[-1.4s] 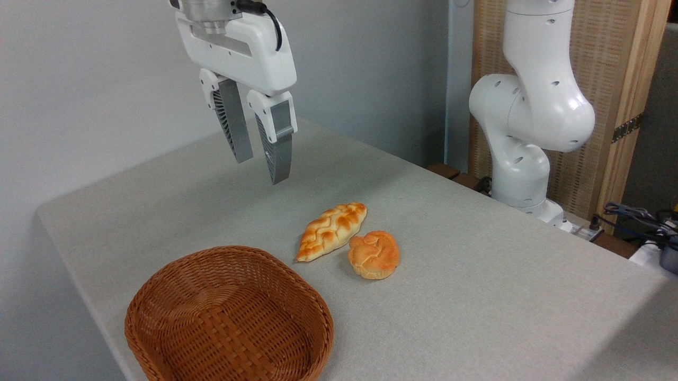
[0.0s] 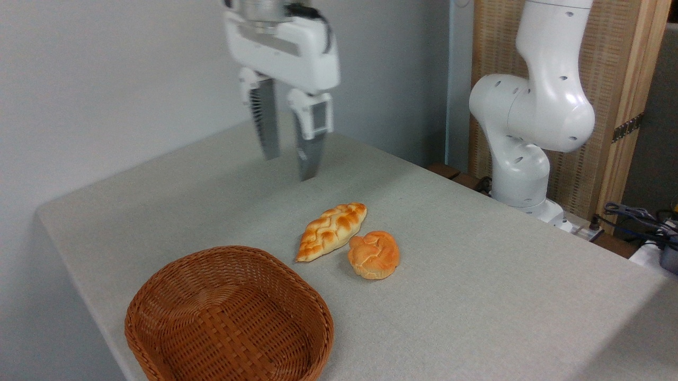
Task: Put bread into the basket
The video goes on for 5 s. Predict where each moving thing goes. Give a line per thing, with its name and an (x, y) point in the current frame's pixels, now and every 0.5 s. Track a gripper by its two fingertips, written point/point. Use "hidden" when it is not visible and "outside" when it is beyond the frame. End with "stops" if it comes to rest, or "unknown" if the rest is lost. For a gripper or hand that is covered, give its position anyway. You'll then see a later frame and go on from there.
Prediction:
long braided bread: (332, 231) (332, 231) (332, 231) (332, 231) (326, 222) (276, 217) (216, 242) (193, 278) (197, 302) stops
robot gripper: (272, 158)/(307, 178) (311, 182)/(343, 204) (321, 203)/(350, 226) (324, 214)/(347, 232) (322, 206)/(338, 219) (276, 199)/(290, 211) (221, 221)/(233, 234) (199, 256)/(209, 272) (195, 252)/(211, 277) (226, 212)/(252, 235) (257, 172)/(294, 194)

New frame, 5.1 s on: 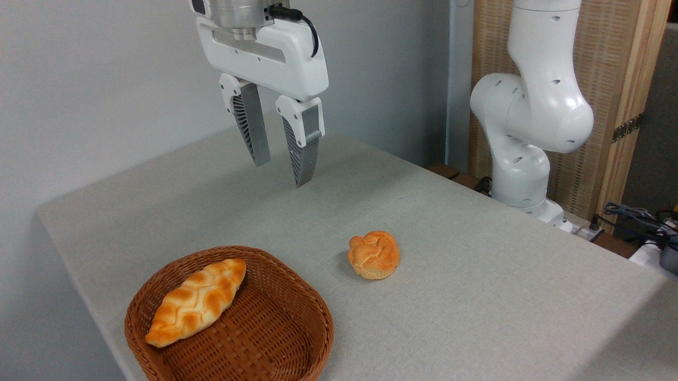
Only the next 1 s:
robot gripper: (263, 164)/(302, 185) (255, 166)/(294, 187) (248, 168)/(286, 190)

